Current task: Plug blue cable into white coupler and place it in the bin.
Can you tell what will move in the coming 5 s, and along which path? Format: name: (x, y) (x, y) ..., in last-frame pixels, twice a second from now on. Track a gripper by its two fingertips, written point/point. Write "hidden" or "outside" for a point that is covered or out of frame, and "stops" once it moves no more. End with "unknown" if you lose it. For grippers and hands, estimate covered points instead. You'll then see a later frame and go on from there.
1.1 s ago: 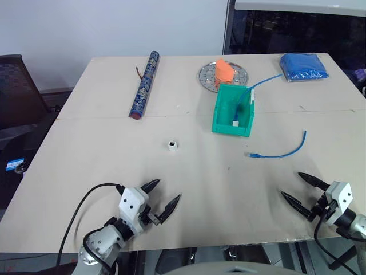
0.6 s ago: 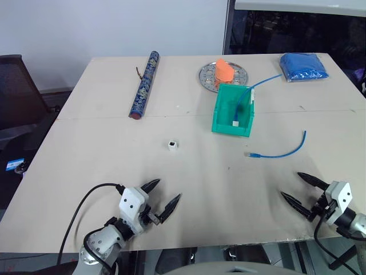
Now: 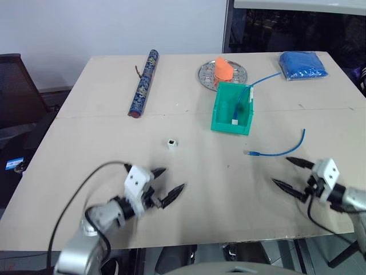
blue ethernet cable: (281, 154) (269, 158) (253, 164) (247, 166) (247, 167) (259, 132) (270, 111) (275, 111) (278, 112) (279, 114) (274, 115)
white coupler: (172, 144) (171, 145) (170, 145) (172, 145) hidden hidden hidden hidden hidden (173, 143) (179, 145)
left gripper: (166, 168)/(185, 183) (178, 157)/(190, 180) (181, 155)/(188, 183) (195, 158)/(198, 181) (211, 165)/(212, 175) (230, 144)/(231, 147) (237, 130)/(238, 132) (207, 119)/(218, 126) (163, 112)/(187, 125) (156, 143)/(176, 150) (176, 142)/(184, 145)
right gripper: (285, 158)/(272, 179) (251, 153)/(244, 170) (222, 161)/(219, 170) (224, 158)/(221, 174) (256, 155)/(247, 179) (258, 152)/(249, 171) (247, 127)/(241, 135) (247, 124)/(244, 128) (250, 126)/(247, 129) (252, 129)/(249, 132) (246, 132)/(243, 135)

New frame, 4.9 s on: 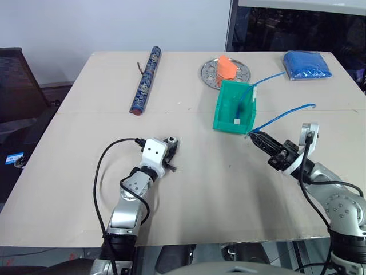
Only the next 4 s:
blue ethernet cable: (280, 116) (250, 108) (237, 117) (240, 119) (249, 119) (234, 120) (230, 108) (238, 65) (243, 84)
white coupler: (172, 142) (207, 155) (218, 161) (218, 162) (220, 161) (220, 159) (217, 144) (223, 102) (222, 108)
left gripper: (168, 139)/(177, 142) (208, 151)/(211, 159) (220, 156)/(221, 166) (220, 158)/(222, 168) (221, 157)/(223, 167) (223, 153)/(225, 165) (220, 137)/(227, 156) (196, 113)/(211, 132) (167, 136)/(186, 150)
right gripper: (252, 131)/(249, 133) (224, 135)/(222, 141) (216, 149)/(217, 156) (218, 151)/(218, 158) (221, 151)/(220, 157) (220, 150)/(219, 156) (218, 134)/(216, 140) (225, 90)/(224, 94) (271, 104)/(258, 115)

